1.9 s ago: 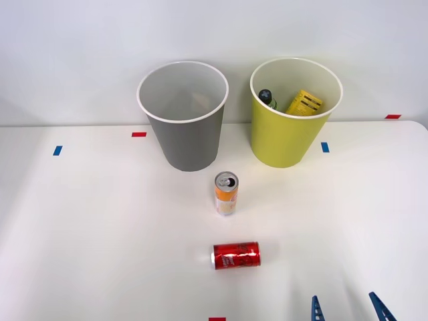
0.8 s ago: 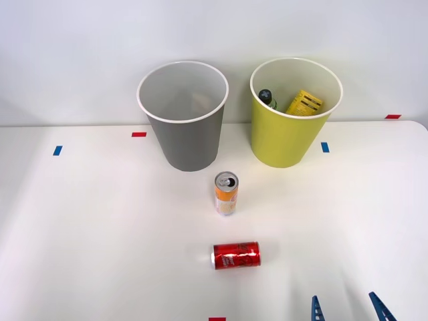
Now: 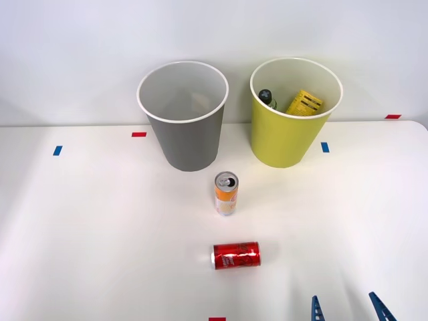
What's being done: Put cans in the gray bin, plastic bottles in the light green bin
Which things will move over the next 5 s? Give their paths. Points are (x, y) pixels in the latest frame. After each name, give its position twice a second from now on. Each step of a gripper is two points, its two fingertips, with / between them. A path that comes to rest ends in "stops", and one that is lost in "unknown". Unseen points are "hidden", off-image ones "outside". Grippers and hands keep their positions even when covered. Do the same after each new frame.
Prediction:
robot's right gripper: (318, 300)/(370, 296) (318, 300)/(370, 296) (318, 300)/(370, 296) (318, 300)/(370, 296) (318, 300)/(370, 296) (305, 304)/(358, 296) (298, 291)/(349, 276) (281, 274)/(326, 247) (267, 269)/(304, 233) (248, 283)/(272, 234) (247, 296)/(260, 241)

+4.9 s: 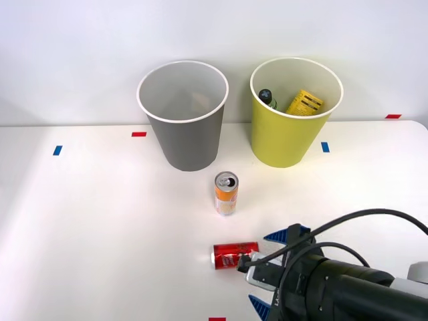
red soda can: (236, 255) (236, 255) (236, 255) (236, 255) (236, 255) (236, 255) (236, 255) (236, 255) (235, 253) (223, 247) (207, 225)
robot's right gripper: (252, 295)/(266, 241) (246, 293)/(256, 239) (247, 297)/(252, 242) (240, 292)/(243, 239) (230, 286)/(231, 236) (224, 278)/(225, 231) (220, 277)/(219, 230) (223, 274)/(221, 228) (223, 254)/(223, 240) (213, 248)/(213, 247) (188, 219)/(188, 218)

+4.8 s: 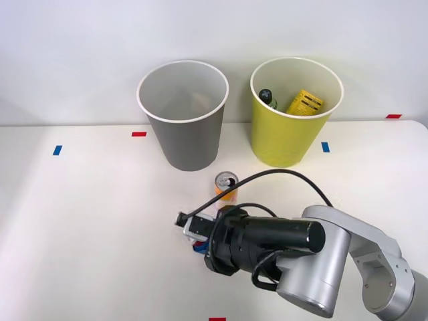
red soda can: (211, 242) (201, 200) (190, 159) (183, 116) (181, 67) (179, 54) (177, 49) hidden hidden (185, 133) (185, 133)
robot's right gripper: (197, 235)/(198, 234) (181, 193)/(182, 192) (177, 147)/(178, 146) (168, 99)/(169, 99) (170, 48)/(170, 48) (169, 30)/(170, 30) (163, 34)/(175, 31) (149, 39)/(191, 27) (168, 34)/(213, 25) (216, 71)/(259, 58) (275, 123)/(318, 114)

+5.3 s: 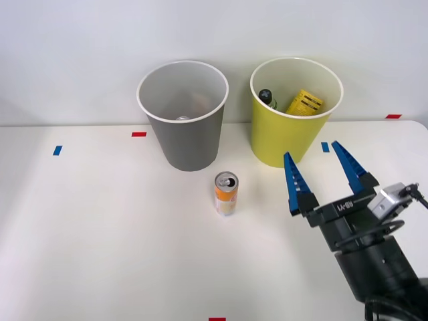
robot's right gripper: (290, 159)/(334, 149) (300, 203)/(345, 193) (319, 222)/(368, 215) (332, 241)/(387, 237) (331, 250)/(381, 245) (332, 283)/(381, 274) (336, 303)/(390, 299) (332, 315)/(389, 311) (328, 318)/(385, 312) stops

